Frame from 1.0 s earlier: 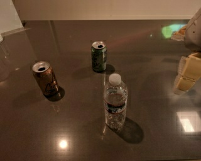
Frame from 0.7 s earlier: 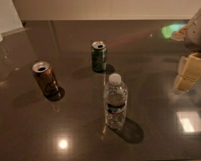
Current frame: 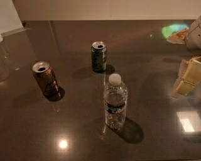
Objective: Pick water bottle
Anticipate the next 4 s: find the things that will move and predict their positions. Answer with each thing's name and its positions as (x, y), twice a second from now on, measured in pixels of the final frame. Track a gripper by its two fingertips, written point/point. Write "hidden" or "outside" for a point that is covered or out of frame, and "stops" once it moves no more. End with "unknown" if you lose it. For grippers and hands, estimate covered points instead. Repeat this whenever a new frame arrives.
clear plastic water bottle: (116, 103) (116, 103) (116, 103) (116, 103) (116, 101) (116, 96) (116, 92) (124, 72) (131, 47)
robot gripper: (167, 40)/(174, 96) (148, 48)/(161, 107) (128, 58)/(148, 119) (116, 65)/(137, 125) (111, 71)/(128, 120) (111, 77)/(119, 109) (110, 83)/(110, 98) (117, 64)/(117, 77) (124, 39)/(123, 51)

